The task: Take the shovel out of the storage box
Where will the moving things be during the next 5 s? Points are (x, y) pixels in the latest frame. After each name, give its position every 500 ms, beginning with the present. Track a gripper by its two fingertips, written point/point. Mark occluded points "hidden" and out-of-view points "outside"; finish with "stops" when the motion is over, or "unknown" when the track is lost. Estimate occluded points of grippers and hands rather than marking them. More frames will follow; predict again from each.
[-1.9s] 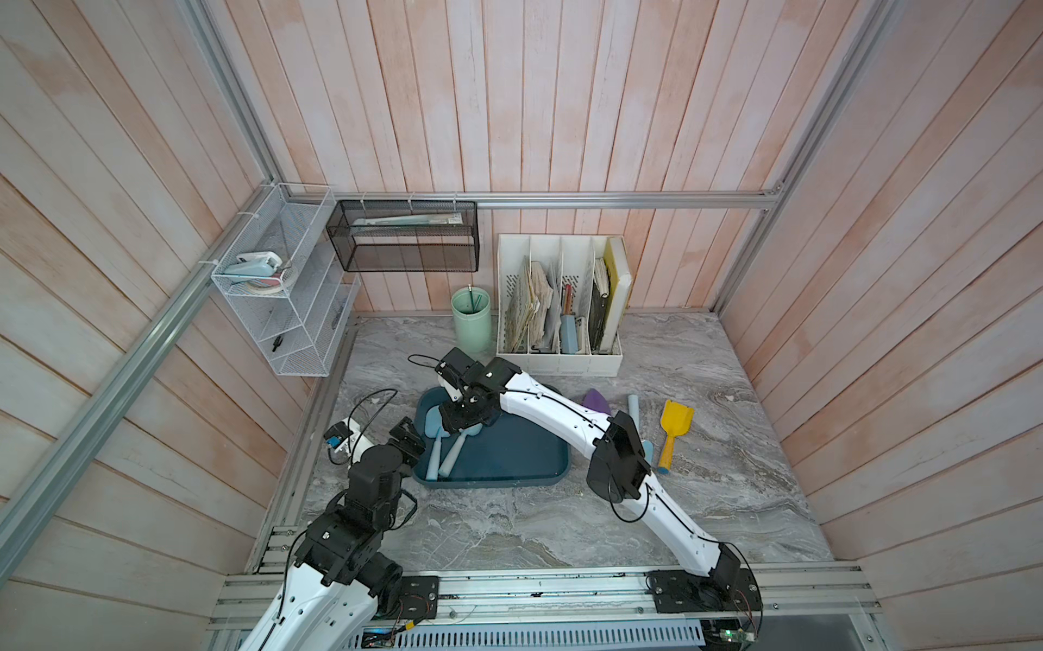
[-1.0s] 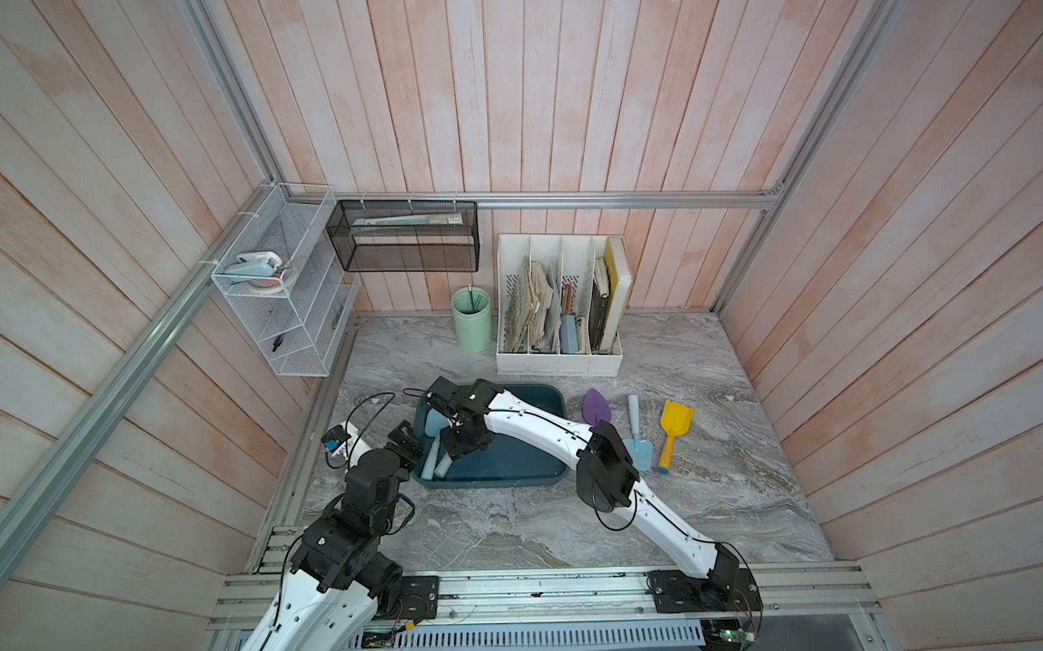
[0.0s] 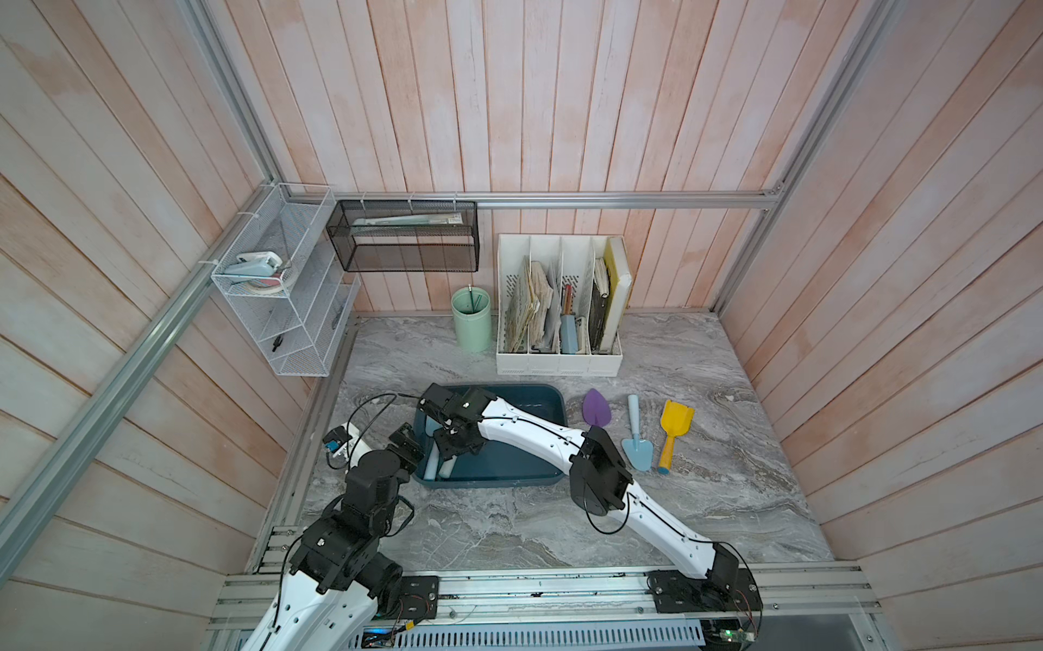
light blue shovel: (455, 444) (480, 443) (561, 393) (681, 370) (726, 426) (717, 444) (714, 439) stops
robot's left gripper: (381, 451)/(409, 426) (381, 452)/(408, 427) (383, 453)/(410, 427) (398, 448)/(425, 424) (405, 444)/(431, 420) (386, 449)/(409, 421) (407, 446)/(428, 424) (421, 424)/(439, 412) (440, 419)/(461, 413) (448, 448)/(469, 443) (456, 433)/(480, 429)
robot's right gripper: (444, 453)/(464, 445) (484, 459)/(490, 457) (523, 412)/(531, 410) (709, 380)/(717, 385) (706, 436)/(712, 443) (700, 442)/(709, 455) (713, 419)/(730, 445) (729, 397)/(749, 423) (715, 400)/(736, 424) (712, 403)/(732, 427) (709, 406)/(730, 430)

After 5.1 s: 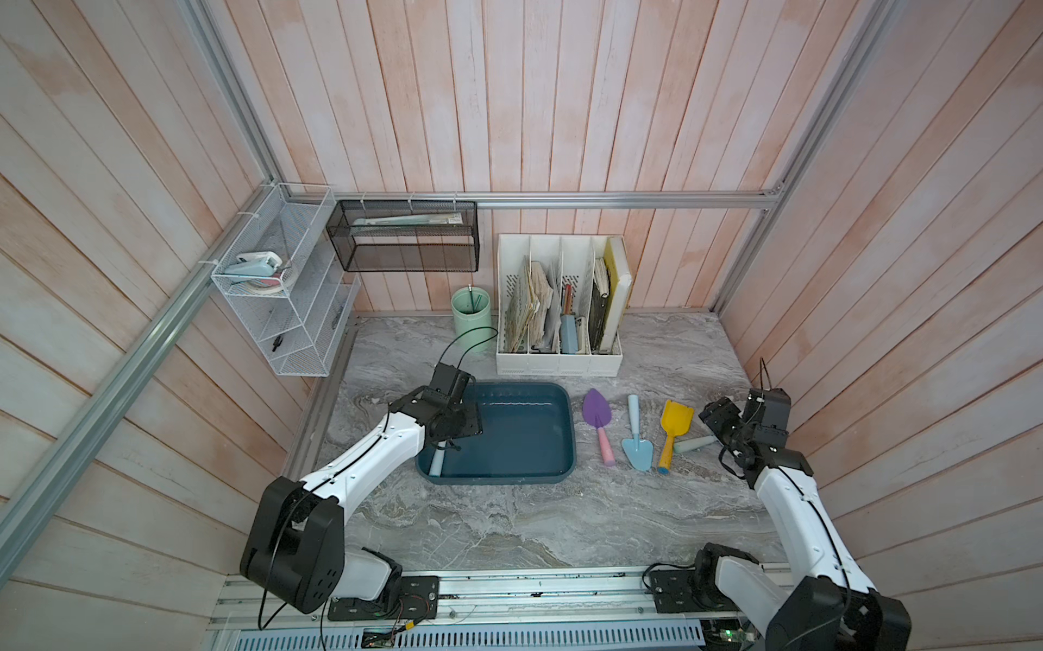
light blue shovel: (443, 436) (443, 436) (443, 436) (463, 433) (469, 426) (469, 425) (466, 425) (465, 424) (467, 424) (468, 423) (475, 414)
robot's left gripper: (457, 425)/(480, 421) (443, 436)/(467, 432) (431, 451)/(456, 447) (463, 447)/(486, 441) (473, 416)/(495, 407) (443, 444)/(460, 428) (436, 446)/(450, 430) (435, 444)/(448, 427) (438, 426)/(446, 415) (444, 419)/(444, 418) (458, 393)/(458, 393)
robot's right gripper: (709, 406)/(730, 429) (707, 406)/(729, 429) (706, 406)/(728, 429) (706, 406)/(728, 429) (706, 407)/(728, 429) (702, 408)/(724, 430) (703, 407)/(725, 429) (704, 407)/(726, 429) (704, 403)/(727, 424) (705, 395)/(728, 416) (628, 364)/(654, 368)

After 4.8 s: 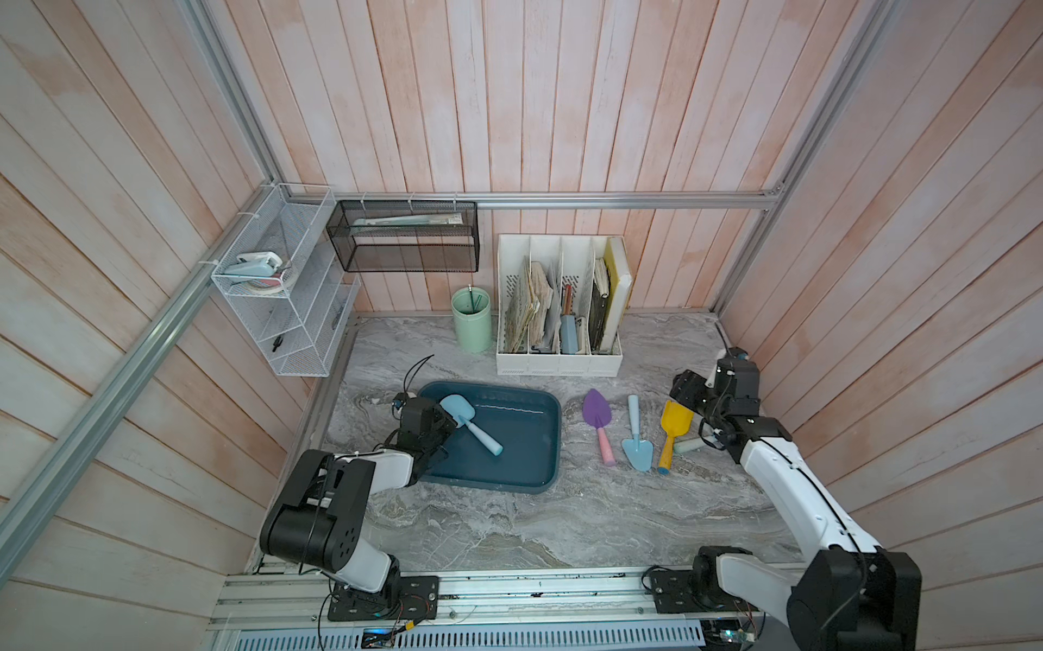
light blue shovel: (468, 423) (483, 404) (491, 395) (491, 394) (491, 391) (557, 365) (660, 366) (717, 386) stops
robot's left gripper: (449, 416)/(450, 415) (471, 377)/(472, 376) (474, 379)/(475, 378) (474, 379)/(474, 378) (473, 377)/(474, 377) (456, 382)/(482, 366) (442, 395)/(465, 378) (449, 396)/(471, 378) (450, 399)/(472, 381) (416, 369)/(451, 356) (387, 419)/(428, 414)
robot's right gripper: (677, 378)/(703, 393) (553, 376)/(575, 366) (509, 409)/(527, 394) (498, 424)/(513, 410) (505, 417)/(510, 413) (542, 398)/(548, 396) (685, 378)/(691, 383) (701, 397)/(706, 404) (699, 403)/(707, 413) (710, 362)/(739, 386) (690, 389)/(729, 405)

